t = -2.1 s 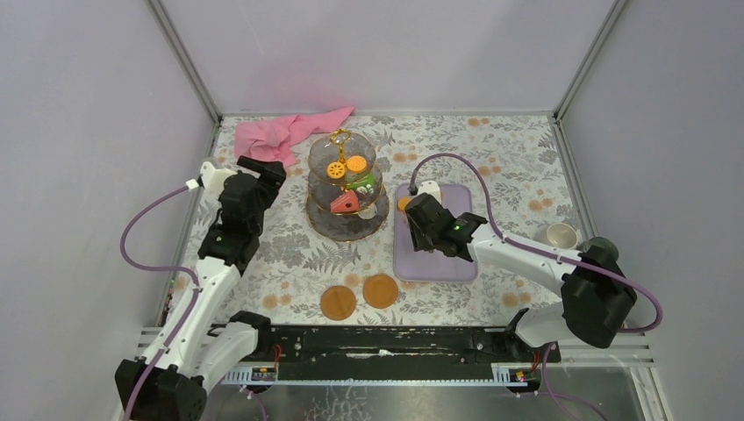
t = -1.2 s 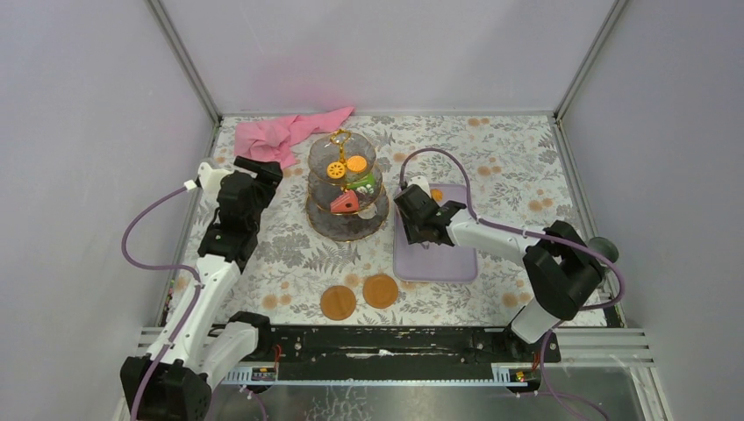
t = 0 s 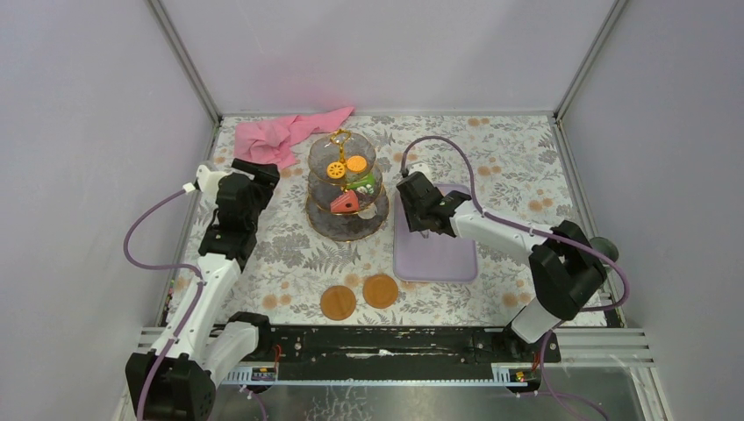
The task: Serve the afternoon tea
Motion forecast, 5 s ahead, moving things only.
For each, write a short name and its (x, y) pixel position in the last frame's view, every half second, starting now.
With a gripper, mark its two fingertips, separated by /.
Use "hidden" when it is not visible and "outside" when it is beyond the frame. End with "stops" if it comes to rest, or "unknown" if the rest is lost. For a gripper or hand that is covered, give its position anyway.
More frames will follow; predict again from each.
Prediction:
round orange biscuit: hidden (413, 180) (409, 157) (397, 140) (374, 142) (369, 143) (370, 143) (376, 143) (386, 142) (392, 142) (394, 142)
pink-tipped serving tongs: (418, 210) (421, 204) (419, 181) (408, 165) (386, 166) (380, 166) (382, 166) (388, 166) (397, 166) (402, 166) (405, 166)
robot's left gripper: (261, 185)/(272, 164) (261, 185)/(271, 163) (261, 185)/(272, 164) (262, 186)/(273, 164) (263, 187)/(274, 166) (267, 188)/(278, 167) (280, 190)/(291, 170) (290, 196)/(300, 178) (287, 218)/(293, 200) (299, 216)/(301, 200) (303, 224)/(305, 207)
robot's right gripper: (414, 221)/(425, 218) (419, 216)/(430, 213) (421, 190)/(433, 187) (402, 173)/(415, 170) (382, 178)/(394, 174) (380, 178)/(392, 174) (379, 179)/(391, 174) (389, 183)/(401, 178) (399, 181)/(411, 176) stops

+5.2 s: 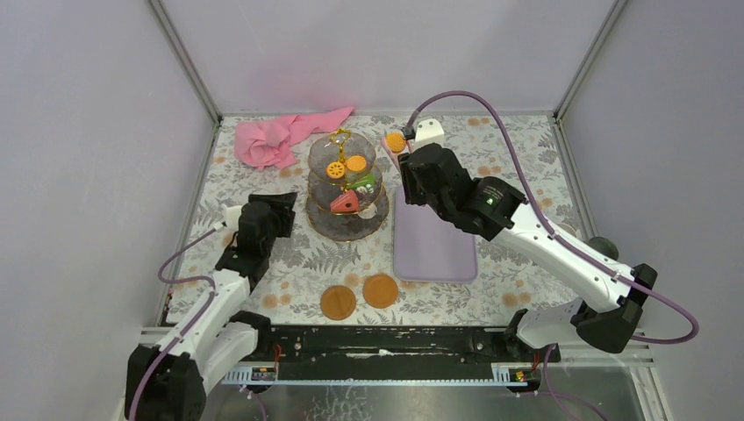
round orange biscuit: (395, 142) (395, 142) (395, 142) (395, 143) (394, 144) (394, 144) (393, 144) (390, 142) (385, 140) (384, 140) (378, 141)
pink-tipped serving tongs: (406, 166) (406, 166) (406, 166) (405, 167) (405, 168) (404, 169) (404, 169) (400, 167) (396, 164) stops
robot's left gripper: (292, 209)/(293, 192) (294, 203)/(294, 186) (291, 203)/(292, 188) (308, 212)/(312, 197) (314, 205)/(318, 193) (317, 196)/(320, 191) (315, 194)/(316, 192) (304, 182)/(305, 180) (305, 175)/(305, 175) (305, 170)/(305, 170) (305, 161)/(305, 161)
robot's right gripper: (406, 181)/(418, 177) (406, 181)/(419, 177) (406, 181)/(418, 177) (404, 181)/(417, 177) (404, 181)/(417, 177) (404, 182)/(416, 178) (403, 182)/(416, 178) (401, 180)/(413, 175) (396, 176)/(408, 171) stops

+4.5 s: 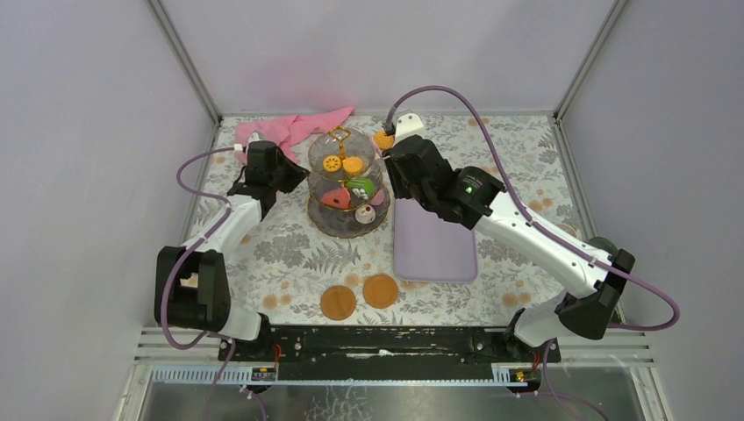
round orange biscuit: (384, 140) (378, 141) (371, 141) (364, 143) (359, 142) stops
pink-tipped serving tongs: (394, 164) (389, 165) (383, 165) (377, 166) (373, 164) (369, 165) (369, 165) (378, 162) (401, 167) hidden hidden
robot's left gripper: (305, 169)/(305, 169) (305, 161)/(305, 161) (304, 153)/(307, 149) (294, 153)/(302, 144) (291, 163)/(299, 153) (293, 168)/(300, 158) (292, 168)/(300, 158) (292, 167)/(299, 157) (291, 170)/(299, 159) (304, 197)/(314, 186) (307, 199)/(316, 189)
robot's right gripper: (395, 176)/(407, 171) (390, 177)/(402, 172) (384, 174)/(396, 169) (378, 176)/(389, 170) (376, 173)/(387, 167) (373, 175)/(384, 169) (372, 175)/(385, 168) (379, 172)/(392, 165) (401, 179)/(414, 174) (425, 196)/(438, 193) (437, 210)/(450, 207)

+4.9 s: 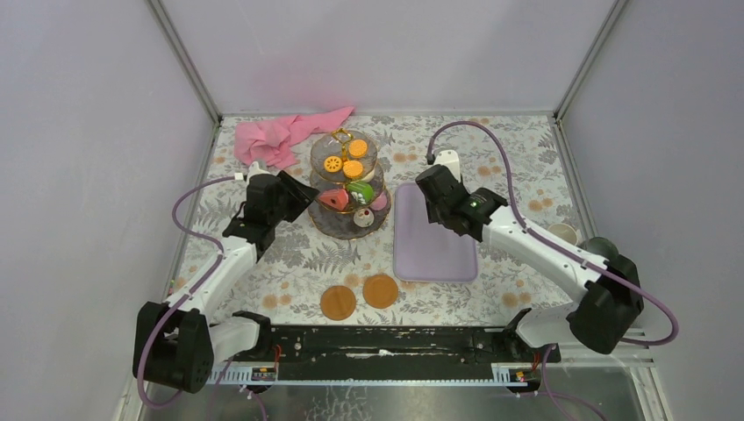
robot's left gripper: (307, 199)/(316, 189) (307, 200)/(316, 191) (310, 196)/(314, 192) (310, 195)/(312, 192) (307, 188)/(308, 186) (302, 179)/(304, 177) (302, 172)/(305, 170) (303, 171)/(307, 167) (302, 171)/(309, 165) (300, 170)/(308, 161) (295, 166)/(304, 157)
robot's right gripper: (437, 208)/(450, 206) (438, 215)/(453, 213) (437, 219)/(451, 217) (439, 220)/(451, 219) (439, 221)/(448, 220) (439, 222)/(448, 221) (441, 220)/(448, 219) (442, 224)/(449, 223) (439, 226)/(452, 225) (436, 227)/(448, 226) (435, 224)/(446, 222)

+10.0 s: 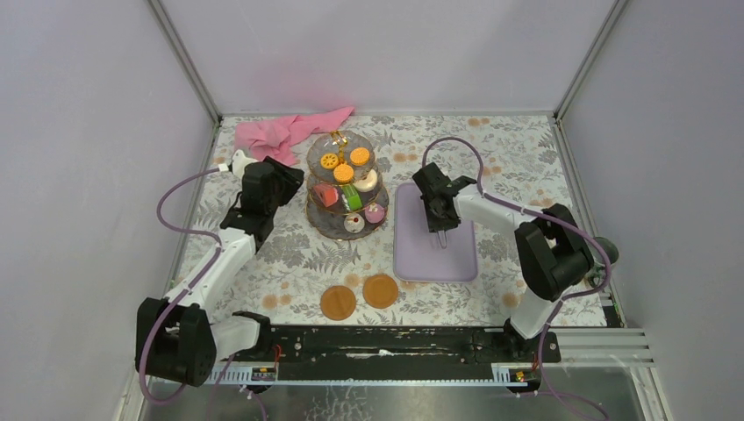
robot's left gripper: (291, 180)/(299, 169) (291, 184)/(299, 173) (307, 192)/(317, 182) stops

